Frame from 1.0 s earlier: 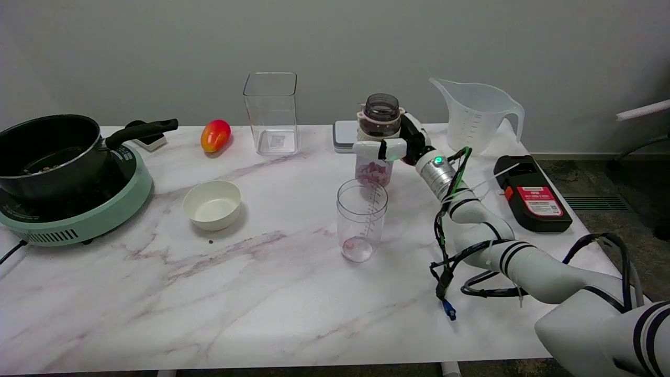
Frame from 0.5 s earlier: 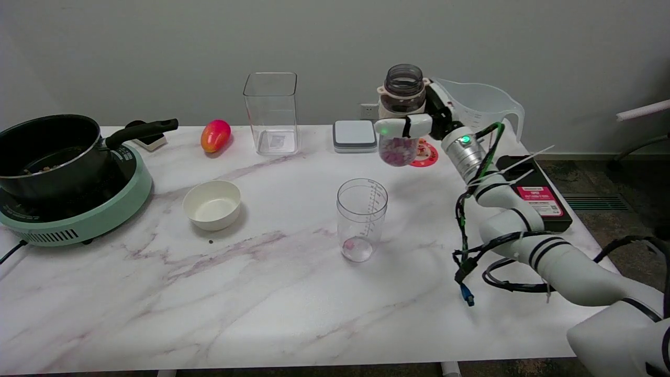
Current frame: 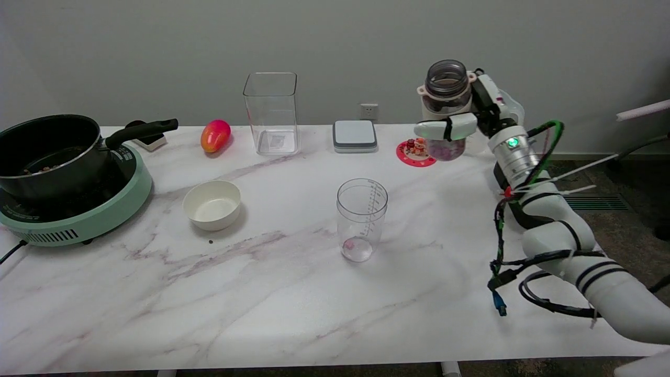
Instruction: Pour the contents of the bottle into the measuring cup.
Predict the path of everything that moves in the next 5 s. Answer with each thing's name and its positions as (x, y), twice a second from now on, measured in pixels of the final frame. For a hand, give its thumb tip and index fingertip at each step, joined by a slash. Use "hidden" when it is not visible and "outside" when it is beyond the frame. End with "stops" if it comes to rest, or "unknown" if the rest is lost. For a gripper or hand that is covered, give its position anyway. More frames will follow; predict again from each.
clear plastic bottle: (446, 111) (475, 112) (478, 116) (457, 127) (446, 133) (442, 135) (437, 137) (435, 137) (435, 135) stops
white five-fingered robot hand: (417, 130)/(435, 89) (439, 140)/(453, 93) (439, 154)/(454, 96) (422, 172)/(431, 112) (415, 180)/(417, 120) (414, 182)/(409, 122) (413, 185)/(401, 124) (413, 184)/(397, 124) (414, 185)/(394, 125) (414, 185)/(390, 126) (414, 183)/(388, 124)

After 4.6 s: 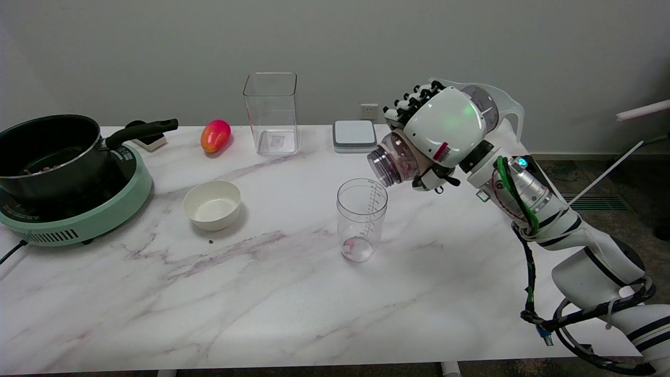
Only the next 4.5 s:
clear plastic bottle: (434, 133) (434, 130) (434, 128) (432, 127) (429, 128) (427, 128) (431, 125) (430, 125) (425, 129) (420, 133)
white five-fingered robot hand: (414, 185)/(389, 126) (414, 182)/(388, 123) (415, 179)/(386, 120) (415, 178)/(383, 120) (413, 179)/(378, 121) (413, 178)/(375, 122) (417, 175)/(377, 120) (417, 176)/(376, 121) (413, 179)/(370, 125) (408, 183)/(365, 129)

